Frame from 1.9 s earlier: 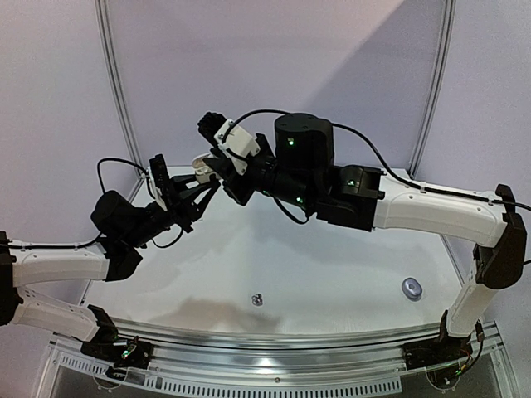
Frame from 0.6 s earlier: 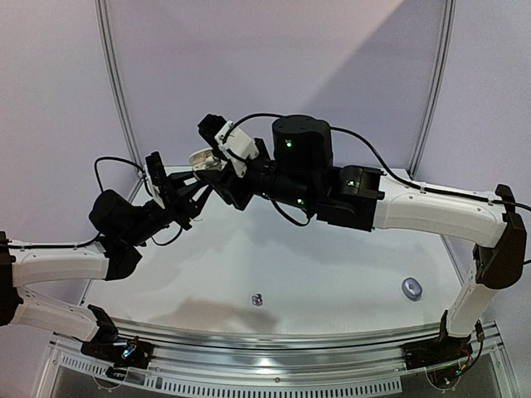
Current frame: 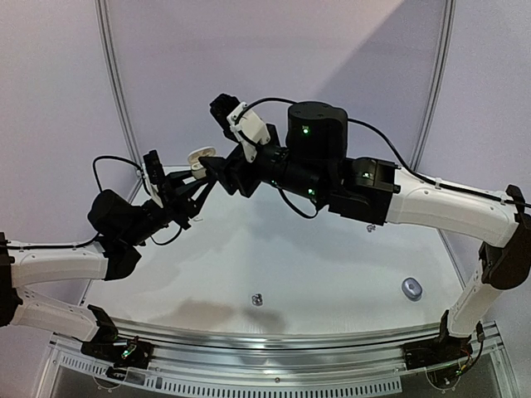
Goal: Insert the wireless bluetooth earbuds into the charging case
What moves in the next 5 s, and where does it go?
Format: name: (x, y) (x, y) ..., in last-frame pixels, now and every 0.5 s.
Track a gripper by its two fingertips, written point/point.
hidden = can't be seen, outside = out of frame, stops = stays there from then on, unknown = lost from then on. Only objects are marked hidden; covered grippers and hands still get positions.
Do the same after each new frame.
white charging case: (203, 163) (204, 164) (205, 164) (204, 164) (204, 163) (205, 164) (205, 164) (206, 163) (207, 155) (213, 149) (213, 147)
white earbud: hidden hidden (212, 163) hidden hidden hidden hidden (214, 161) (214, 152) (220, 146) (219, 143)
robot's left gripper: (210, 169)/(214, 176) (210, 169)/(214, 176) (212, 171)/(216, 177) (211, 170)/(215, 177) (211, 169)/(215, 175) (212, 170)/(216, 176) (212, 170)/(216, 176) (212, 170)/(215, 176) (215, 164)/(215, 171) (221, 158)/(220, 165) (220, 155)/(219, 162)
robot's right gripper: (201, 159)/(225, 134) (205, 144)/(223, 127) (203, 146)/(219, 128) (199, 162)/(210, 148) (202, 159)/(210, 149) (205, 155)/(211, 149) (208, 156)/(214, 150) (208, 149)/(226, 133) (233, 161)/(250, 141) (231, 161)/(238, 149) (223, 161)/(228, 153)

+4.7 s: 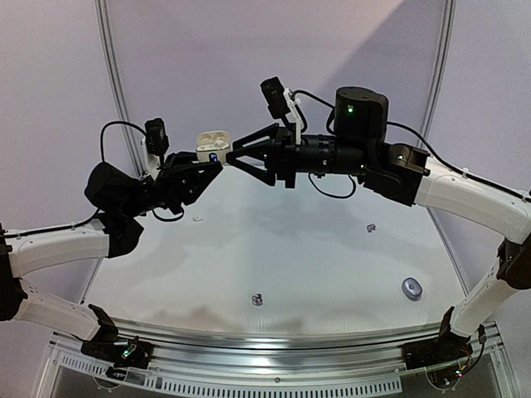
white charging case: (213, 148) (212, 146) (211, 144) (209, 141) (208, 141) (217, 138) (229, 134) (242, 129) (252, 128) (262, 126) (265, 127)
white earbud: (220, 144) (219, 142) (218, 140) (216, 138) (215, 138) (224, 134) (236, 130) (249, 126) (258, 125) (268, 124) (270, 126)
robot's left gripper: (221, 157)/(219, 164) (220, 155)/(219, 162) (220, 155)/(219, 162) (218, 152)/(217, 160) (218, 149)/(216, 159) (219, 146)/(216, 164) (219, 151)/(218, 176) (211, 167)/(222, 181) (181, 189)/(198, 179) (180, 212)/(196, 205) (182, 222)/(197, 215)
robot's right gripper: (228, 158)/(234, 148) (223, 158)/(227, 151) (220, 160)/(223, 155) (218, 158)/(220, 153) (217, 157)/(219, 153) (219, 162)/(221, 157) (233, 154)/(236, 149) (265, 136)/(269, 133) (280, 130)/(285, 126) (273, 138)/(278, 134) (270, 141)/(275, 136)

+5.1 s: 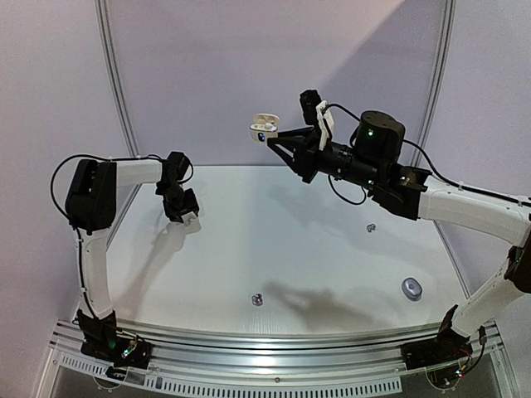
white charging case: (265, 129) (264, 130) (264, 131) (262, 136) (255, 150) (238, 159) (217, 171) (211, 175) (208, 174) (206, 174) (209, 169)
white earbud: (270, 127) (269, 128) (269, 128) (267, 133) (260, 148) (243, 157) (223, 169) (216, 173) (214, 173) (211, 173) (212, 169)
white earbud: (197, 219) (197, 218) (196, 218) (195, 207) (193, 172) (190, 151) (195, 173) (197, 177) (196, 173) (195, 168) (198, 165)
robot's left gripper: (183, 221)/(197, 215) (188, 219)/(196, 216) (190, 218)/(193, 216) (191, 218)/(195, 217) (188, 176)/(192, 178) (186, 138)/(188, 144) (195, 174)/(195, 181) (192, 162)/(193, 168) (192, 161)/(193, 167) (192, 162)/(193, 168) (197, 165)/(198, 171)
robot's right gripper: (270, 141)/(275, 137) (270, 143)/(275, 138) (270, 143)/(275, 139) (270, 146)/(275, 142) (265, 157)/(270, 152) (245, 169)/(249, 165) (222, 186)/(226, 180) (216, 189)/(219, 182) (215, 188)/(218, 181) stops

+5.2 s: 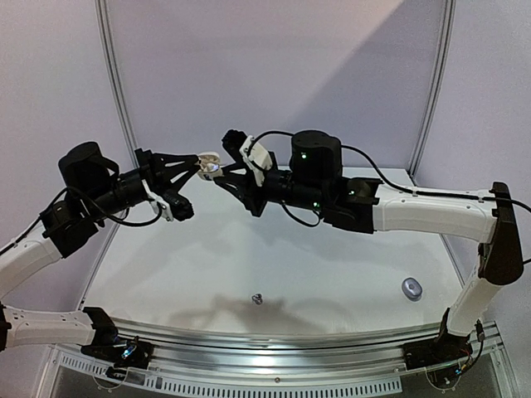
white charging case: (210, 166) (215, 159) (215, 160) (214, 161) (214, 161) (212, 163) (212, 162) (212, 160) (212, 161) (213, 158) (215, 154)
white earbud: (213, 167) (219, 160) (218, 161) (218, 163) (217, 165) (215, 166) (215, 165) (213, 162) (213, 163) (214, 161) (216, 156)
white earbud: (200, 163) (196, 155) (198, 157) (199, 158) (200, 156) (201, 157) (203, 159) (203, 157) (203, 157) (203, 157) (203, 149)
robot's left gripper: (197, 159)/(199, 165) (190, 145)/(192, 151) (189, 148)/(191, 153) (195, 153)/(197, 159) (195, 149)/(197, 155) (199, 154)/(200, 160) (200, 156)/(201, 162) (200, 155)/(201, 160) (200, 154)/(201, 160) (201, 154)/(202, 159) (200, 144)/(201, 149)

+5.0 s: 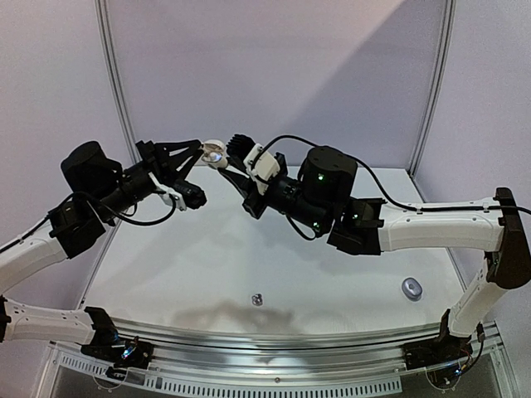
white charging case: (215, 154) (214, 154) (213, 156) (213, 154) (212, 151) (233, 263) (212, 318) (207, 325) stops
white earbud: (203, 148) (202, 149) (203, 151) (203, 151) (203, 150) (205, 152) (197, 158) (187, 180) (203, 236) (228, 268) (234, 274)
robot's left gripper: (200, 144)/(201, 149) (199, 145)/(201, 151) (200, 148)/(202, 154) (200, 147)/(201, 153) (200, 147)/(202, 152) (201, 148)/(203, 153) (194, 150)/(197, 156) (182, 173)/(185, 178) (202, 225)/(203, 230) (226, 274)/(225, 279) (237, 255)/(233, 276)
robot's right gripper: (219, 171)/(225, 163) (219, 170)/(225, 162) (218, 172)/(223, 164) (218, 168)/(224, 160) (218, 164)/(223, 157) (221, 160)/(221, 160) (243, 162)/(243, 162) (248, 177)/(259, 170) (240, 196)/(260, 183) (271, 213)/(295, 203) (271, 210)/(296, 199)

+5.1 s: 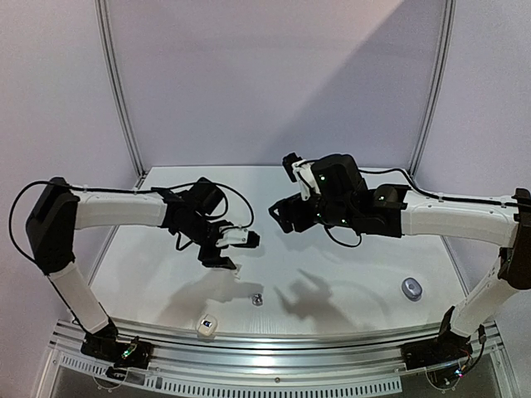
white charging case: (207, 325) (207, 325) (207, 325) (205, 318) (203, 306) (200, 294) (198, 228) (194, 189) (191, 172) (190, 173) (187, 177)
robot's left gripper: (238, 246)/(234, 268) (162, 196)/(177, 211) (152, 202)/(171, 211) (152, 205)/(172, 213) (153, 207)/(172, 215) (154, 204)/(172, 210) (170, 181)/(173, 191) (185, 179)/(183, 186) (189, 178)/(187, 182) (189, 178)/(187, 181) (183, 185)/(182, 193)
robot's right gripper: (271, 211)/(296, 199) (214, 258)/(225, 227) (216, 332)/(199, 301) (219, 339)/(201, 312) (209, 331)/(198, 315) (205, 319)/(200, 302) (206, 175)/(219, 155) (192, 181)/(201, 158) (186, 186)/(194, 162) (184, 191)/(195, 155) (192, 210)/(206, 160)

